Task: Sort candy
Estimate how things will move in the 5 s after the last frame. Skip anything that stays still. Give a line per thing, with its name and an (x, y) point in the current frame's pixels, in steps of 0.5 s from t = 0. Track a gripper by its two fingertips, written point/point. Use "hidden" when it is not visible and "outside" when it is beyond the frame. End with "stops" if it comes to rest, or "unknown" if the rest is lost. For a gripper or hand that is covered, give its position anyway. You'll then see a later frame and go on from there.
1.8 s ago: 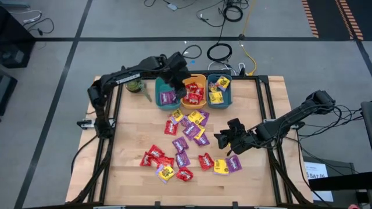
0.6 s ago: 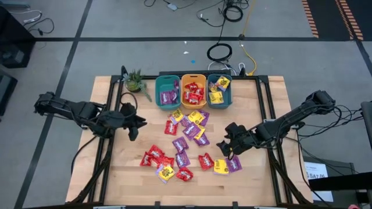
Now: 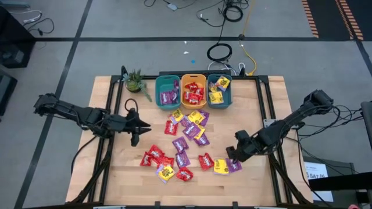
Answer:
purple candy packet: (234, 164) hidden hidden (198, 138) (172, 73) (164, 81) (166, 89) stops
robot's left gripper: (151, 126)/(152, 129) (152, 129)/(152, 132) (146, 125)/(146, 129) (142, 122)/(141, 126) stops
robot's right gripper: (230, 155)/(241, 152) (229, 165)/(241, 164) (234, 159)/(234, 159) (206, 117)/(207, 117) (171, 73)/(171, 73) (162, 82)/(163, 82) (160, 82)/(165, 77) (170, 84)/(176, 77) (207, 100)/(215, 94) (222, 144)/(231, 143) (216, 165)/(224, 167)

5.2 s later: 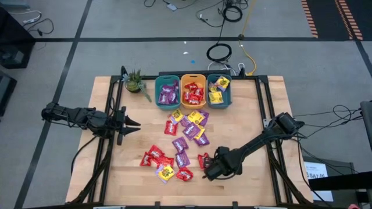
yellow candy packet: hidden hidden hidden (221, 78) (222, 91) (221, 93) (221, 93) hidden (221, 93) stops
robot's right gripper: (216, 168)/(225, 170) (223, 154)/(223, 154) (232, 105)/(232, 105) (224, 77)/(224, 77) (218, 83)/(225, 82) (217, 83)/(226, 82) (212, 85)/(221, 82) (189, 110)/(195, 101) (171, 145)/(171, 133) (163, 171)/(163, 160) (169, 180)/(168, 172)

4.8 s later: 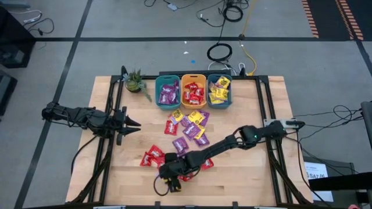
yellow candy packet: (165, 173) hidden hidden hidden (214, 89) (216, 89) (215, 93) stops
robot's left gripper: (141, 125)/(141, 129) (141, 125)/(141, 129) (141, 125)/(141, 129) (141, 120)/(142, 124) (138, 106)/(140, 109) (135, 100)/(138, 105) (139, 106)/(141, 112) (146, 114)/(147, 121) (155, 120)/(157, 127) (168, 119)/(172, 125) (173, 125)/(177, 130)
robot's right gripper: (166, 182)/(165, 171) (169, 176)/(169, 175) (173, 151)/(173, 150) (192, 118)/(192, 118) (211, 88)/(212, 88) (214, 83)/(216, 82) (215, 86)/(221, 83) (222, 98)/(230, 97) (224, 109)/(231, 107) (223, 117)/(229, 113) (223, 122)/(229, 116)

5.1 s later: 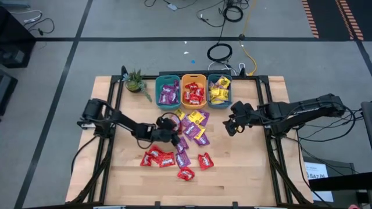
red candy packet: (176, 128) (176, 135) (186, 121) (190, 110) (194, 99) (198, 89) stops
robot's left gripper: (174, 127)/(179, 132) (175, 137)/(177, 139) (186, 120)/(187, 120) (192, 82)/(194, 84) (191, 80)/(195, 86) (192, 79)/(196, 85) (182, 89)/(186, 94) (167, 115)/(172, 120) (150, 146)/(156, 149) (144, 158)/(150, 161) (142, 161)/(144, 161)

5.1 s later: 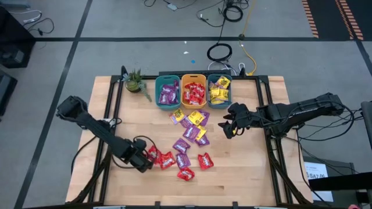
red candy packet: (146, 157) (151, 136) (164, 119) (178, 102) (193, 86) stops
robot's left gripper: (142, 160)/(143, 161) (147, 136)/(147, 137) (178, 98)/(178, 98) (195, 78)/(197, 81) (194, 76)/(197, 80) (194, 76)/(196, 79) (191, 75)/(196, 80) (184, 88)/(188, 94) (158, 111)/(165, 116) (152, 139)/(158, 142) (154, 156)/(160, 160)

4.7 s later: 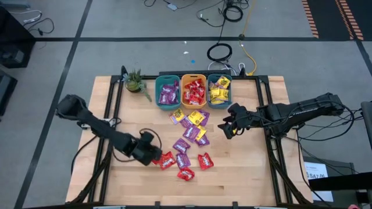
red candy packet: (154, 154) hidden hidden hidden (192, 82) (194, 81) (192, 91) stops
robot's left gripper: (154, 148)/(160, 151) (153, 155)/(157, 158) (148, 152)/(148, 152) (160, 123)/(160, 124) (188, 89)/(188, 89) (194, 84)/(197, 87) (195, 81)/(198, 84) (189, 78)/(192, 82) (175, 105)/(179, 109) (165, 145)/(169, 149) (165, 161)/(167, 166)

